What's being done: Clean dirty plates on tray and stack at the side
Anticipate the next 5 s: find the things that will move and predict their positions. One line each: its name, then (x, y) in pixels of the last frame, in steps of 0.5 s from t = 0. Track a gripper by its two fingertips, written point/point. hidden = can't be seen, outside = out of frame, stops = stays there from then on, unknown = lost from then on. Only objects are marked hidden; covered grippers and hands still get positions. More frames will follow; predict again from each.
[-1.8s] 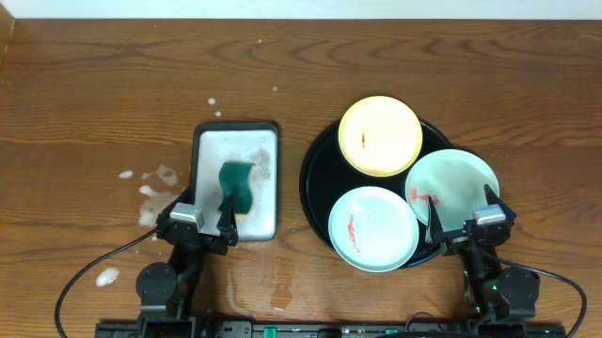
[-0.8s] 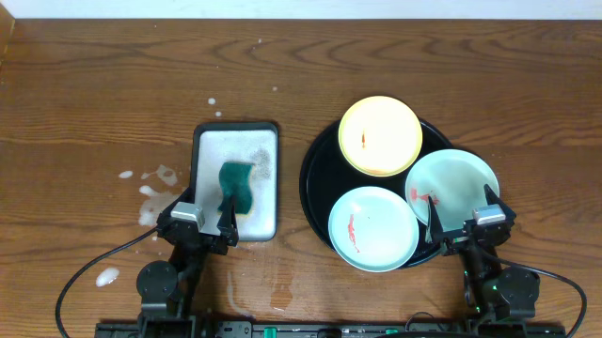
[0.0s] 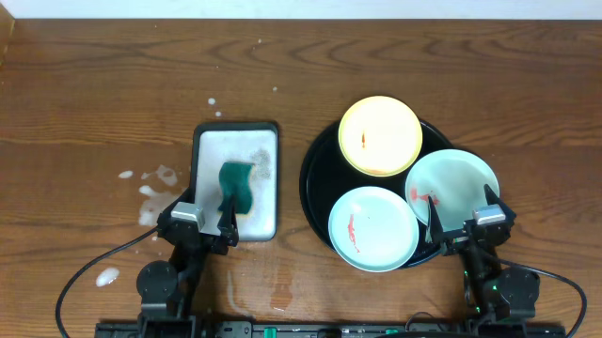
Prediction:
green and yellow sponge: (236, 188) (236, 188) (236, 188) (236, 188) (236, 188) (236, 188) (237, 188) (238, 189) (237, 190) (235, 191) (242, 199)
pale green plate: (373, 229) (373, 229) (373, 229) (373, 229) (377, 228) (372, 216) (366, 215) stops
robot's left gripper: (193, 189)/(233, 197) (210, 193)/(244, 202) (199, 202)/(239, 196) (209, 218)/(250, 204) (211, 206)/(252, 198) (212, 210)/(249, 204) (217, 207)/(246, 202) (226, 195)/(247, 193) (216, 201)/(247, 197) (231, 190)/(237, 190) (234, 191)/(236, 190)
robot's right gripper: (431, 198)/(483, 187) (411, 209)/(456, 187) (412, 188)/(453, 179) (417, 215)/(445, 222) (415, 228)/(421, 230) (411, 216)/(411, 216) stops

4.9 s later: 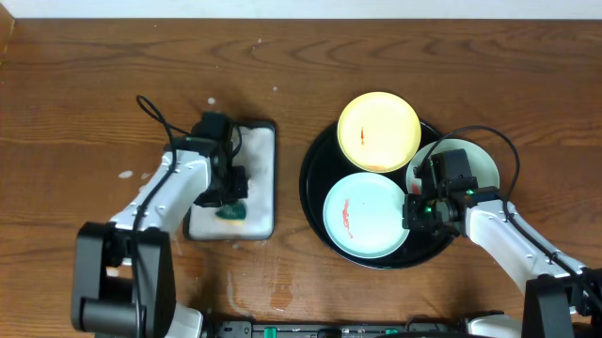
green and yellow sponge: (232, 197) (280, 205) (328, 213) (342, 210) (357, 215) (376, 222) (345, 207) (279, 196) (242, 199) (238, 205) (238, 205)
pale green plate: (366, 215) (366, 216) (367, 217) (365, 214) (366, 213) (367, 213) (367, 213) (380, 206) (387, 194) (384, 180) (380, 175)
pale green plate: (452, 180) (452, 181) (452, 181) (454, 186) (457, 188) (461, 190) stops
yellow plate: (379, 132) (379, 132) (379, 132) (385, 132) (391, 132) (396, 132) stops
robot's left gripper: (230, 197)/(232, 197) (313, 187)/(315, 187) (359, 215)/(361, 215) (333, 209)/(335, 209) (381, 205)/(383, 205) (386, 226)/(388, 226) (329, 203)/(331, 203) (281, 186)/(283, 186) (210, 190)/(239, 181) (215, 187)/(254, 176) (215, 187)/(255, 177)
robot's right gripper: (408, 216)/(408, 216) (408, 217)/(408, 217) (409, 220)/(409, 220) (405, 222)/(405, 222) (411, 220)/(411, 220) (412, 221)/(412, 221) (407, 220)/(407, 220) (424, 222)/(424, 222) (437, 190)/(437, 190) (424, 183)/(424, 183) (412, 173)/(412, 173)

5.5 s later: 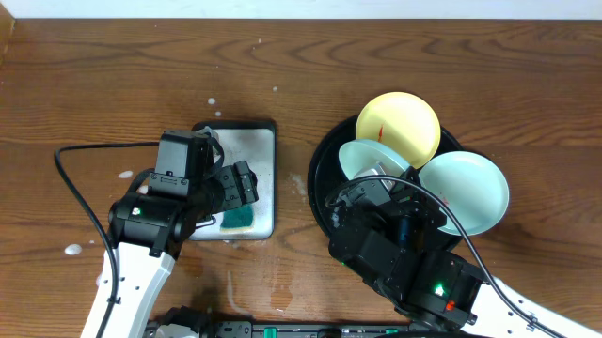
pale green plate: (375, 170) (377, 170) (383, 169) (427, 168) (523, 171) (559, 176) (556, 180) stops
pale green plate: (463, 192) (463, 192) (462, 192) (462, 192) (462, 192) (462, 192) (462, 192) (461, 192) (453, 196) (435, 201) (414, 205)
yellow plate: (398, 132) (398, 132) (398, 132) (398, 132) (398, 132) (398, 132) (398, 132) (398, 132) (386, 128) stops
robot's right gripper: (411, 171)/(411, 171) (412, 170)/(412, 170) (416, 165)/(416, 165) (452, 155)/(452, 155) (579, 181)/(579, 181) (578, 202)/(582, 220) (499, 178)/(513, 187) (507, 192)/(514, 195) (495, 207)/(495, 207) (462, 209)/(462, 209) (425, 195)/(443, 197)

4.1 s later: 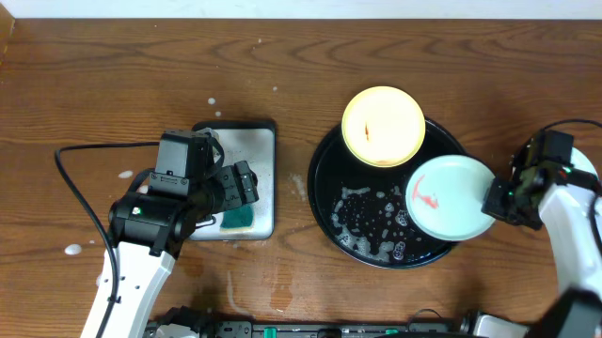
green and yellow sponge: (238, 205) (238, 205) (238, 205) (238, 205) (236, 202) (289, 184) (355, 195) (361, 200) (359, 201) (379, 204) (370, 201)
pale green plate: (451, 197) (430, 202) (409, 206) (388, 210) (388, 210) (388, 210) (383, 205) (380, 202) (377, 201) stops
yellow plate: (383, 127) (383, 127) (383, 127) (383, 127) (383, 127) (383, 127) (386, 124) (390, 122) (393, 121) stops
robot's left gripper: (215, 187)/(255, 177) (215, 187)/(255, 177) (216, 193)/(253, 184) (228, 201)/(248, 196) (232, 203)/(235, 202) (286, 171)/(288, 171) (360, 190)/(363, 190) (368, 204)/(370, 204) (354, 192)/(356, 192) (391, 203)/(393, 203) (338, 197)/(341, 198)
robot's right gripper: (497, 210)/(497, 210) (446, 209)/(446, 209) (429, 179)/(448, 180) (429, 191)/(447, 191) (429, 197)/(447, 198) (428, 202)/(442, 205) (423, 205)/(423, 205) (420, 205)/(420, 205) (417, 208)/(417, 208) stops

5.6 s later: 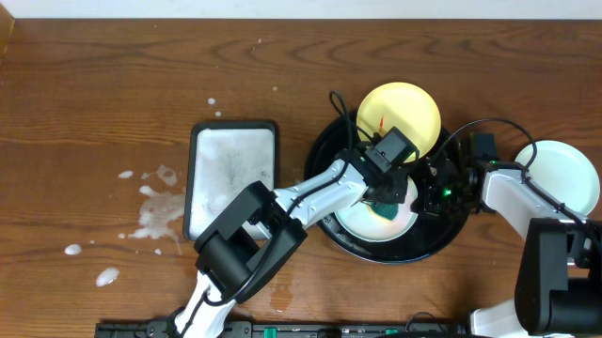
green and yellow sponge: (387, 194) (365, 211) (356, 202) (305, 182) (261, 191) (226, 198) stops
pale green plate: (375, 200) (375, 203) (378, 208) (395, 205) (399, 198) (401, 189) (397, 175) (399, 169) (399, 169) (399, 169) (413, 169)
robot's left gripper: (393, 195)/(396, 195) (359, 208)/(361, 208) (349, 193)/(352, 194) (297, 171)/(302, 171) (217, 182)/(227, 179) (208, 178)/(240, 171) (201, 177)/(240, 168) stops
robot's right gripper: (415, 211)/(415, 211) (415, 211)/(415, 211) (420, 215)/(420, 215) (439, 205)/(439, 205) (453, 188)/(453, 188) (441, 180)/(441, 180) (437, 174)/(437, 174) (439, 172)/(439, 172) stops

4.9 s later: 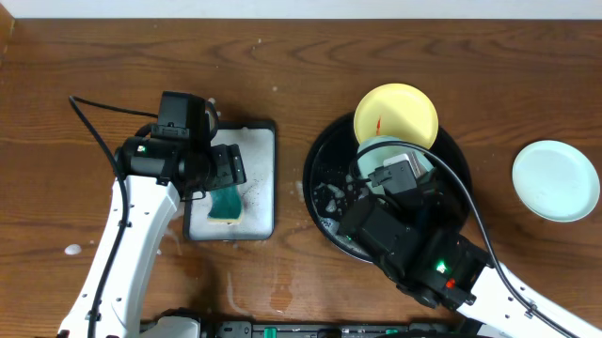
green and yellow sponge: (226, 198) (226, 198) (226, 198) (226, 198) (226, 198) (226, 198) (226, 198) (226, 198) (226, 198) (229, 194) (285, 174)
pale green plate: (396, 171) (481, 162) (550, 159) (556, 181) stops
yellow plate: (396, 123) (396, 123) (396, 123) (396, 123) (396, 123) (395, 124) (388, 160) (392, 199) stops
robot's left gripper: (201, 177)/(240, 168) (201, 177)/(241, 168) (201, 177)/(240, 168) (201, 177)/(241, 168) (201, 177)/(241, 169) (201, 177)/(241, 168) (201, 177)/(241, 169) (203, 178)/(243, 169) (200, 190)/(231, 183) (227, 194)/(229, 193) (255, 167)/(257, 167)
robot's right gripper: (435, 171)/(435, 171) (496, 161)/(496, 161) (590, 196)/(590, 196) (520, 135)/(532, 147) (428, 113)/(450, 113) (428, 132)/(435, 132) (429, 165)/(429, 165) (427, 205)/(438, 209) (434, 185)/(448, 186) (434, 190)/(446, 191) (432, 190)/(438, 191)

